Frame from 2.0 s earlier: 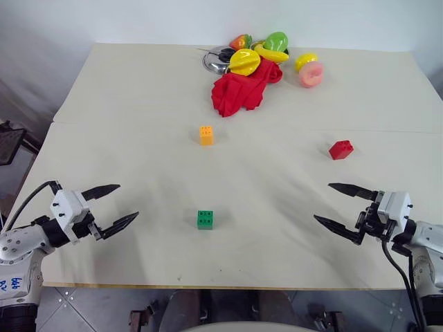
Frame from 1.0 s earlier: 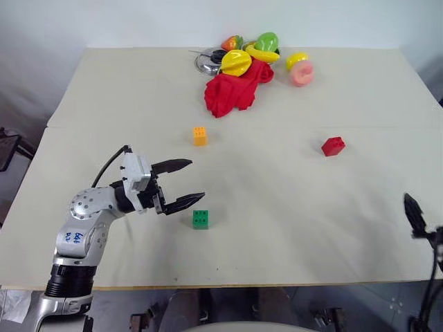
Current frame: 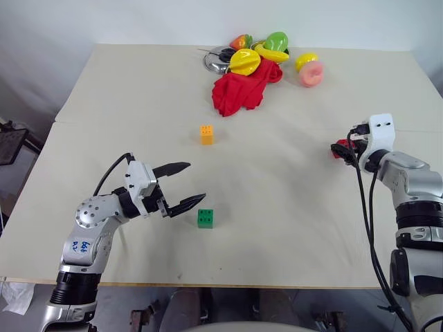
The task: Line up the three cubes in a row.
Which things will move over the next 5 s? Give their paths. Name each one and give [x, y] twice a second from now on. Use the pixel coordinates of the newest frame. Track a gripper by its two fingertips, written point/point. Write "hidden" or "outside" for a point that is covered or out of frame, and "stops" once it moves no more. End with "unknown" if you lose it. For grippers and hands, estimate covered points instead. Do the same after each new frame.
red cube: [342, 149] [310, 171] [300, 182] [295, 182] [297, 183] [300, 184] [302, 184] stops
green cube: [205, 219] [205, 219] [205, 219] [202, 219] [204, 219] [206, 219] [209, 212] [212, 205] [227, 186] [266, 181] [267, 179]
left gripper: [191, 164]/[206, 194] [186, 165]/[201, 195] [180, 169]/[196, 198] [171, 163]/[188, 192] [104, 189]/[129, 206] [109, 201]/[129, 227] [148, 199]/[161, 220] [187, 197]/[193, 214] [223, 181]/[226, 196] [263, 174]/[264, 188] [260, 167]/[262, 190]
right gripper: [353, 140]/[331, 146] [300, 165]/[299, 179] [289, 177]/[291, 191] [284, 165]/[288, 193] [309, 157]/[306, 192] [319, 175]/[314, 214] [319, 187]/[315, 228] [320, 199]/[316, 241] [332, 207]/[325, 248] [364, 210]/[347, 246] [360, 210]/[343, 246]

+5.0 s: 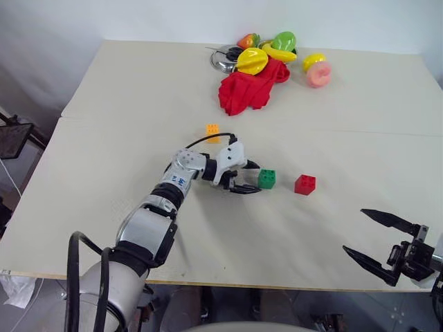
orange cube: [213, 133] [206, 134] [208, 134] [212, 134] [215, 133] [219, 139] [216, 169] [226, 172] [232, 174] stops
left gripper: [260, 167]/[262, 190] [192, 171]/[200, 198] [136, 180]/[160, 196] [180, 148]/[203, 162] [206, 131]/[228, 137] [215, 136]/[229, 142] [215, 163]/[221, 178] [227, 164]/[233, 182] [235, 165]/[238, 185] [236, 162]/[237, 186] [233, 158]/[235, 183]
right gripper: [360, 210]/[343, 246] [364, 167]/[340, 198] [368, 152]/[339, 177] [354, 161]/[331, 187] [352, 168]/[330, 194] [353, 178]/[330, 203] [369, 192]/[345, 218] [369, 193]/[346, 220] [369, 193]/[346, 220] [367, 193]/[344, 221] [363, 194]/[341, 221]

